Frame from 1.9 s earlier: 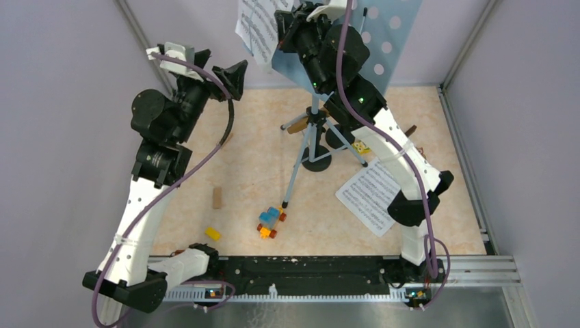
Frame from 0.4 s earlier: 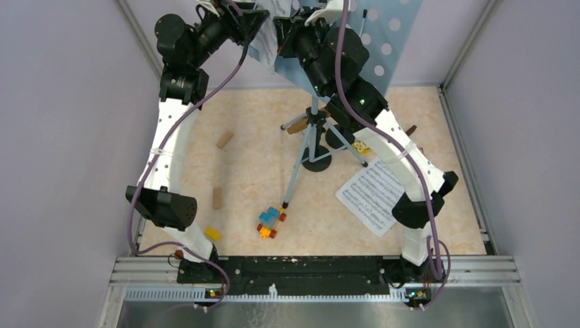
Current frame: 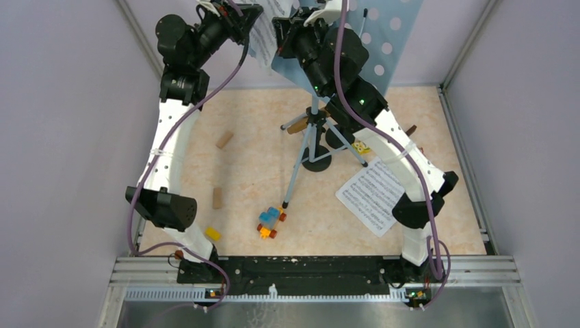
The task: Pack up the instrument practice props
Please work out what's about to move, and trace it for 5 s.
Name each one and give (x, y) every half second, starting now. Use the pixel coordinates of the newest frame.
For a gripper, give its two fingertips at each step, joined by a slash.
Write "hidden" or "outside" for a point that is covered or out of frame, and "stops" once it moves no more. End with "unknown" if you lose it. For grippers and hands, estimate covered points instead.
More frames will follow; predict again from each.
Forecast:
sheet music page: (269, 25) (266, 27) (343, 40) (440, 76) (414, 131) (394, 155) (387, 168) (383, 182) stops
robot's left gripper: (259, 5)/(259, 5) (250, 15)/(250, 15) (248, 18)/(248, 18) (238, 21)/(251, 27) (218, 53)/(246, 61) (203, 97)/(233, 104) (215, 116)/(242, 123) (221, 134)/(246, 140) (224, 135)/(249, 141) (261, 157)/(282, 165) (282, 157)/(304, 168)
robot's right gripper: (274, 18)/(274, 18) (269, 25)/(269, 25) (337, 45)/(337, 45) (464, 112)/(464, 112) (419, 154)/(419, 154) (396, 152)/(396, 152) (392, 170)/(392, 170) (392, 186)/(392, 187) (397, 175)/(413, 187) (376, 155)/(390, 156) (364, 165)/(373, 161)

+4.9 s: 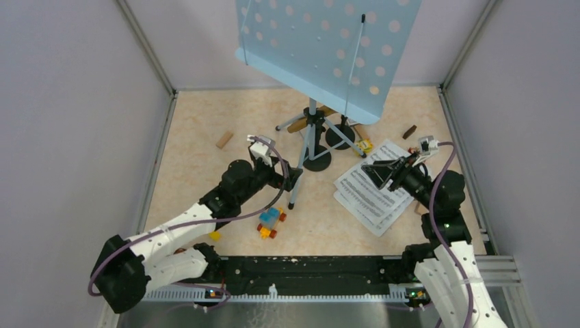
light blue music stand: (324, 76) (324, 76) (323, 77) (306, 82) (303, 85) (306, 85) (305, 85) (298, 85) (294, 85) (302, 87) (316, 90)
colourful toy block car: (271, 222) (271, 222) (271, 222) (266, 230) (264, 233) stops
robot's left gripper: (280, 159)/(302, 169) (287, 153)/(307, 161) (304, 159)/(306, 160) (293, 171)/(296, 172) (284, 174)/(295, 178) (282, 179)/(294, 184) (283, 182)/(294, 186) (284, 182)/(294, 185) (286, 184)/(295, 187) (289, 184)/(296, 186) (291, 185)/(298, 188)
robot's right gripper: (364, 165)/(374, 161) (361, 163)/(370, 159) (361, 167)/(369, 163) (340, 176)/(347, 173) (321, 150)/(326, 154) (311, 132)/(314, 137) (307, 134)/(309, 137) (302, 134)/(302, 134) (295, 135)/(295, 135) (302, 139)/(302, 138) (309, 144)/(309, 143)

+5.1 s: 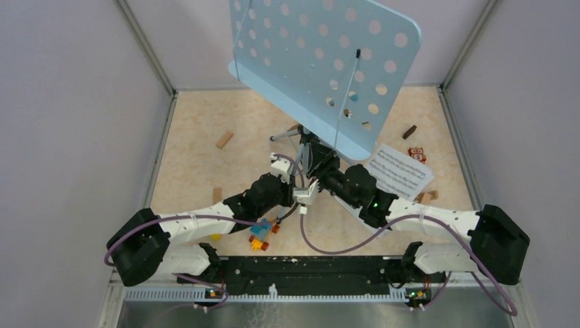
light blue music stand: (319, 92) (314, 89) (310, 87) (310, 85) (310, 84) (311, 84) (313, 84) stops
robot's left gripper: (292, 186)/(299, 188) (289, 185)/(296, 187) (289, 185)/(295, 188) (288, 165)/(298, 169) (295, 162)/(298, 163) (297, 163)/(300, 164) stops
robot's right gripper: (312, 150)/(311, 143) (321, 171)/(340, 156) (325, 159)/(330, 166) (324, 158)/(326, 167) (323, 157)/(324, 165) (319, 147)/(319, 154) (319, 135)/(319, 139) (316, 131)/(316, 135) (312, 132)/(312, 132) stops

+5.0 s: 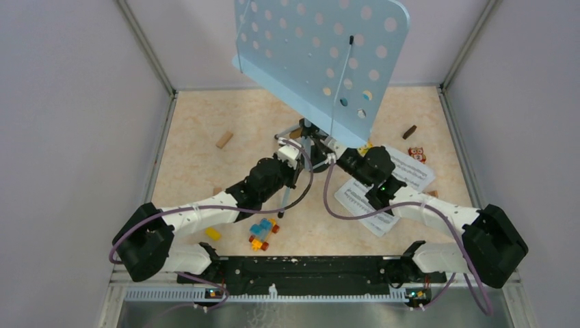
light blue music stand: (316, 85) (323, 86) (331, 88) (332, 89) (332, 88) (332, 89) (333, 89) (330, 89) (325, 89) (335, 89) (341, 90)
sheet music page: (386, 184) (390, 186) (394, 188) (394, 188) (393, 188) (392, 188) (392, 188) (394, 189) (397, 191) (401, 191) (405, 192)
sheet music page: (385, 193) (387, 193) (389, 194) (390, 194) (390, 195) (390, 195) (390, 195) (391, 199) (392, 205) (396, 207) (401, 206)
robot's left gripper: (301, 164)/(304, 166) (304, 164)/(307, 166) (307, 165)/(309, 167) (308, 164)/(310, 166) (307, 164)/(310, 166) (308, 164)/(311, 166) (308, 164)/(311, 166) (308, 163)/(311, 166) (306, 163)/(309, 165) (310, 165)/(312, 167) (314, 166)/(317, 168)
robot's right gripper: (311, 137)/(311, 137) (315, 138)/(315, 138) (315, 159)/(327, 141) (335, 155)/(351, 154) (331, 134)/(332, 143) (327, 130)/(326, 133) (325, 132)/(324, 134) (323, 133)/(323, 133) (315, 135)/(315, 135) (316, 143)/(316, 143) (319, 182)/(322, 161)

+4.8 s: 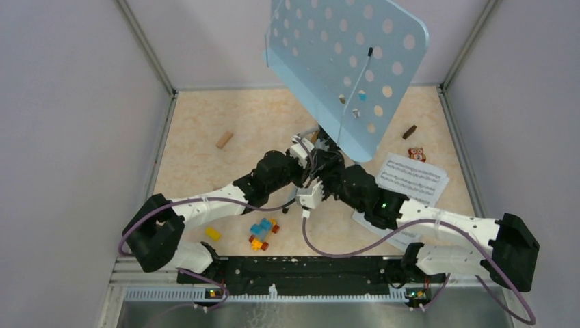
robot's right gripper: (319, 163)/(317, 151) (323, 186)/(341, 169) (342, 148)/(345, 155) (338, 142)/(339, 148) (336, 136)/(336, 138) (333, 140)/(333, 140) (322, 136)/(323, 135) (325, 139)/(325, 139) (333, 168)/(350, 147) (348, 155)/(370, 159) (339, 142)/(349, 151)

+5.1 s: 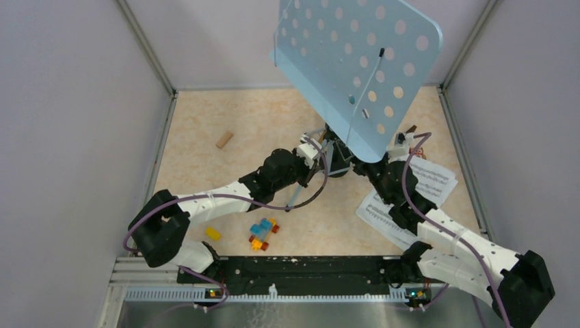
light blue music stand: (351, 90) (351, 90) (347, 90) (353, 91) (352, 91) (350, 91) (346, 92) (338, 93) (306, 100) (289, 104) (291, 106)
sheet music page: (412, 191) (412, 191) (412, 191) (414, 191) (413, 192) (412, 194) (406, 195) (397, 195) (393, 196) stops
sheet music page: (406, 205) (406, 205) (406, 205) (408, 206) (407, 206) (407, 207) (402, 208) (394, 211) (388, 212) (385, 212) (384, 213)
robot's left gripper: (318, 166)/(320, 168) (318, 166)/(321, 168) (318, 166)/(321, 168) (320, 166)/(322, 169) (320, 166)/(322, 169) (318, 166)/(328, 175) (318, 164)/(321, 167) (314, 164)/(317, 167) (299, 168)/(302, 170) (285, 171)/(288, 173) (280, 168)/(297, 177)
robot's right gripper: (339, 140)/(347, 147) (337, 141)/(337, 141) (336, 143)/(337, 141) (341, 143)/(341, 142) (360, 144)/(375, 135) (358, 145)/(371, 138) (354, 150)/(368, 138) (332, 157)/(339, 145) (317, 143)/(318, 142) (299, 152)/(300, 151) (299, 155)/(300, 154)

